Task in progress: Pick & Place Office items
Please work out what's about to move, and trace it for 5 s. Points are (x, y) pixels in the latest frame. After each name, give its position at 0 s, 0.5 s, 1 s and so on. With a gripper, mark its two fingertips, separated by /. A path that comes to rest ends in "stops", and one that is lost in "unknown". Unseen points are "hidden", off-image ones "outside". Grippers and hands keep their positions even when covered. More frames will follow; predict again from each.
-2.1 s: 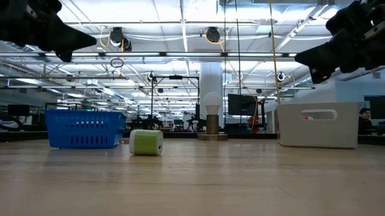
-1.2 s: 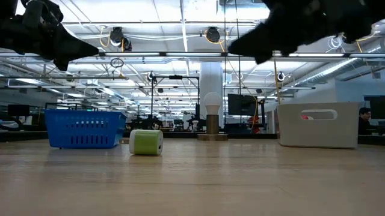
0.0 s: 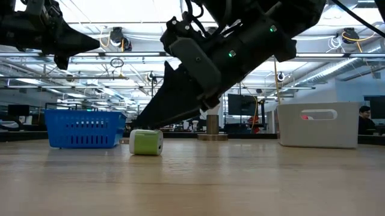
green and white pencil sharpener: (146, 142) (146, 142) (146, 142) (196, 95) (246, 48) (278, 38) (280, 64) hidden hidden hidden hidden
robot's left gripper: (99, 44)/(99, 43) (99, 44)/(99, 43) (99, 48)/(99, 47) (99, 51)/(98, 50) (98, 54)/(98, 53) (98, 54)/(98, 53) (98, 54)/(98, 54) (98, 54)/(98, 53) (98, 54)/(98, 53) (98, 52)/(98, 51) (85, 41)/(85, 41)
robot's right gripper: (164, 105)/(171, 109) (164, 119)/(172, 125) (166, 121)/(170, 124) (170, 106)/(170, 110) outside (292, 12)/(287, 20) (287, 66)/(288, 68) (303, 98)/(304, 99) (300, 102)/(301, 102) (290, 55)/(289, 60) (305, 40)/(304, 41)

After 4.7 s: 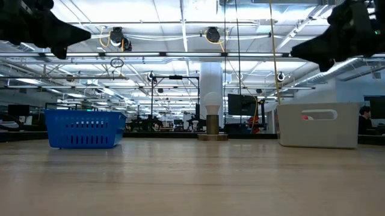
robot's left gripper: (92, 35)/(91, 35) (84, 50)/(84, 50) (86, 60)/(86, 60) stops
robot's right gripper: (296, 40)/(294, 44) (302, 44)/(302, 44) (304, 49)/(303, 49) stops

